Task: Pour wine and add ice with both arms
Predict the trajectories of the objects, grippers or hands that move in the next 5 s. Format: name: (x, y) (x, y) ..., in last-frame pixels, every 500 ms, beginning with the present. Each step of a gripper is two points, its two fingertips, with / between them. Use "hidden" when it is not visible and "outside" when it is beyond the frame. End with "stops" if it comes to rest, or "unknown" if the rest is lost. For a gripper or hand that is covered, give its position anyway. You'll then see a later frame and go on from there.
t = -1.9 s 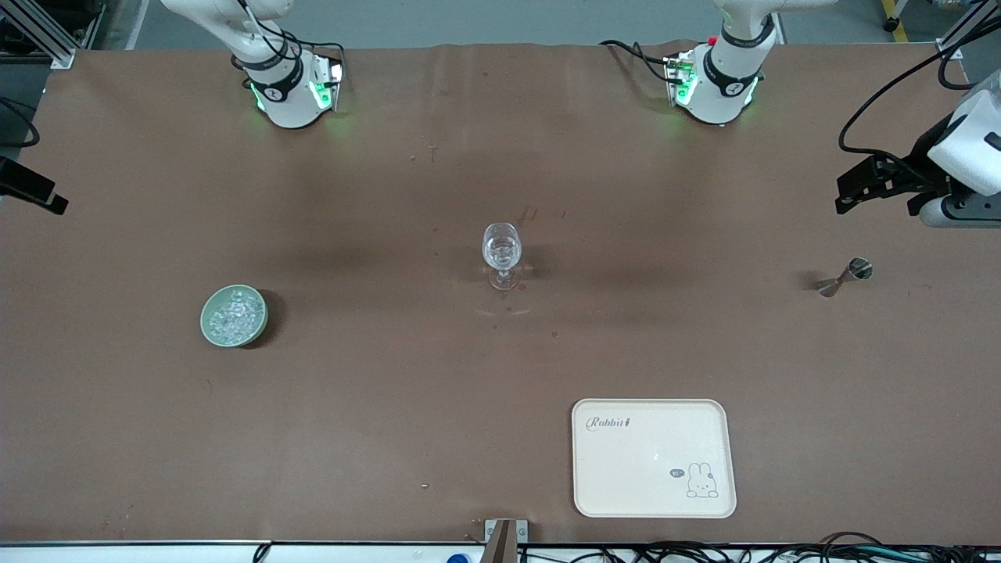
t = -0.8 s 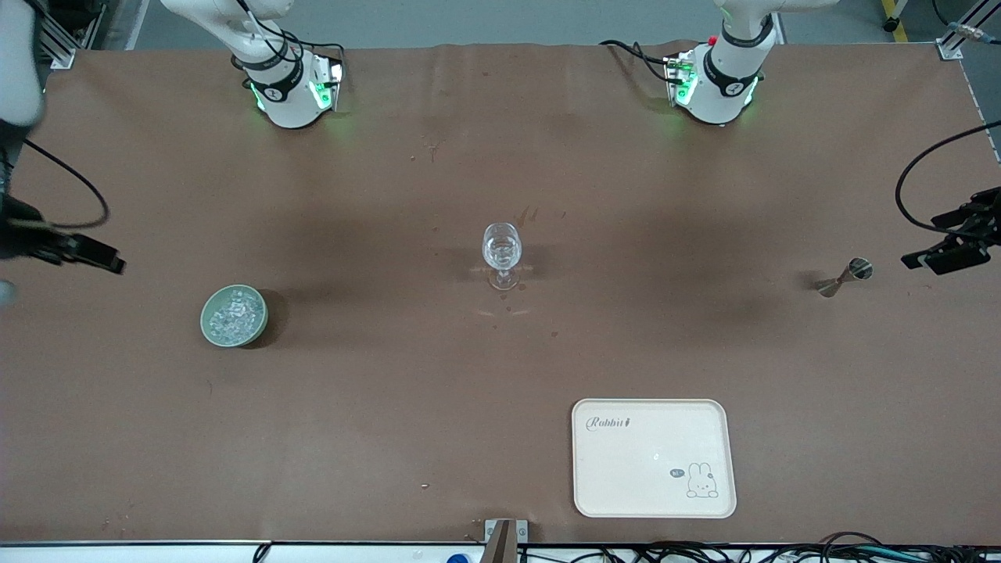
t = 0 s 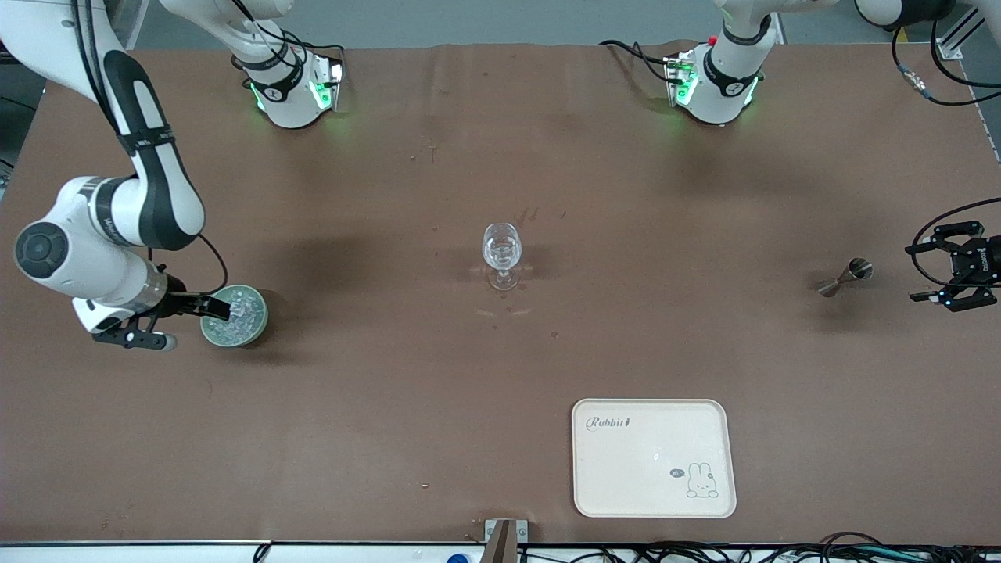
steel jigger: (845, 278) (845, 278) (845, 278) (845, 278) (846, 278) (848, 277) (856, 272) (839, 247) (778, 230) (661, 246) (599, 249)
clear ice cube: (239, 310) (239, 310) (239, 310) (239, 310) (239, 310) (237, 310) (226, 310) (172, 304) (82, 240) (57, 189) (64, 191)
robot's left gripper: (912, 297)/(906, 254) (904, 290)/(895, 250) (873, 292)/(861, 253) (854, 293)/(839, 260) (848, 296)/(833, 270) (839, 289)/(834, 281) (850, 284)/(844, 275) (836, 252)/(832, 241) (769, 237)/(769, 227) (651, 256)/(652, 245) (580, 271)/(580, 261)
robot's right gripper: (183, 309)/(225, 315) (204, 306)/(239, 310) (215, 309)/(242, 311) (219, 308)/(243, 310) (223, 309)/(241, 310) (226, 309)/(238, 310) (215, 311)/(227, 312) (151, 308)/(166, 311) (64, 238)/(82, 241) (38, 189)/(57, 192) (43, 191)/(61, 194)

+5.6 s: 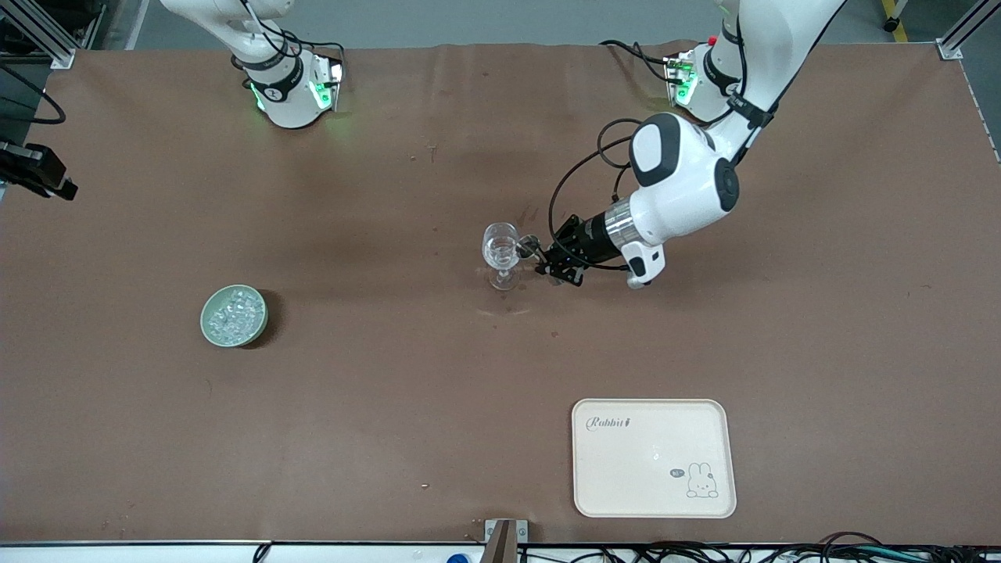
steel jigger: (527, 252) (521, 249) (521, 246) (524, 240) (530, 246) (580, 276) (675, 342) (698, 395) (691, 417) (693, 433) (692, 440)
clear ice cube: (72, 192) (72, 192) (73, 192) (73, 192) (78, 191) (149, 196) (338, 227) (452, 230) (500, 225) (511, 233) (512, 236)
robot's left gripper: (539, 270)/(540, 261) (532, 266)/(534, 257) (533, 262)/(536, 254) (537, 260)/(540, 252) (533, 260)/(535, 250) (586, 288)/(587, 278) (669, 352)/(666, 340) (688, 406)/(684, 394) (683, 432)/(677, 421) (687, 448)/(681, 438) (698, 458)/(679, 429)
robot's right gripper: (54, 192)/(73, 194) (54, 192)/(73, 194) (55, 191)/(74, 193) (56, 191)/(75, 193) (57, 189)/(76, 192) (106, 187)/(124, 190) (315, 228)/(331, 233) (432, 232)/(446, 238) (476, 221)/(489, 226) (490, 230)/(503, 235) (495, 226)/(508, 231)

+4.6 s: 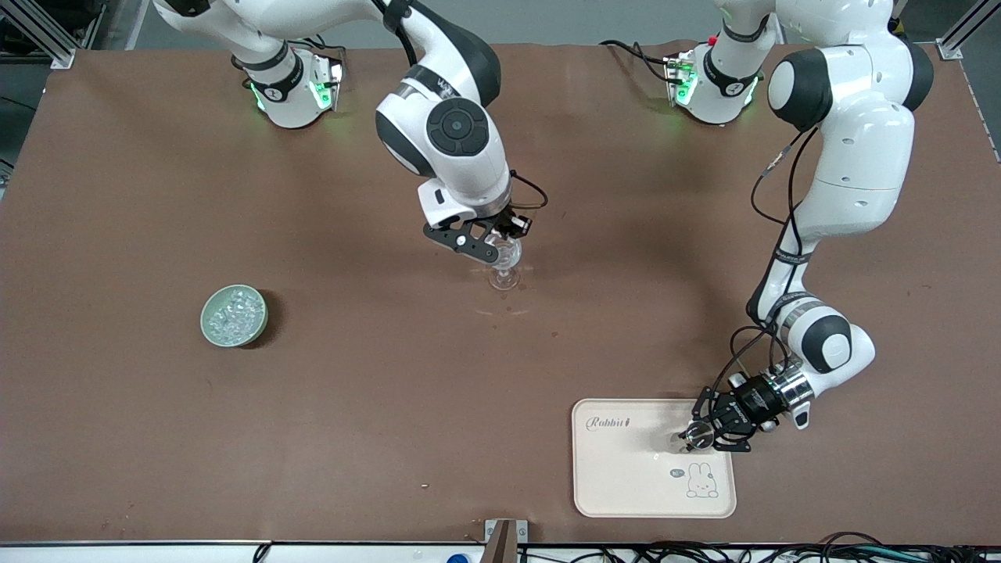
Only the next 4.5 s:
clear ice cube: (513, 235) (512, 236) (510, 238) (508, 239) (503, 252) stops
robot's left gripper: (688, 449)/(681, 439) (706, 462)/(682, 426) (742, 448)/(722, 404) (789, 430)/(792, 393) (826, 401)/(851, 373) (890, 309)/(947, 309) (853, 218)/(916, 224) (842, 216)/(907, 222) (829, 217)/(892, 218) (826, 217)/(889, 218)
robot's right gripper: (492, 229)/(505, 234) (495, 226)/(508, 231) (494, 227)/(507, 232) (491, 227)/(509, 234) (476, 229)/(505, 242) (302, 277)/(353, 301) (83, 242)/(146, 262) (16, 186)/(83, 202) (30, 203)/(93, 215) (23, 203)/(87, 214)

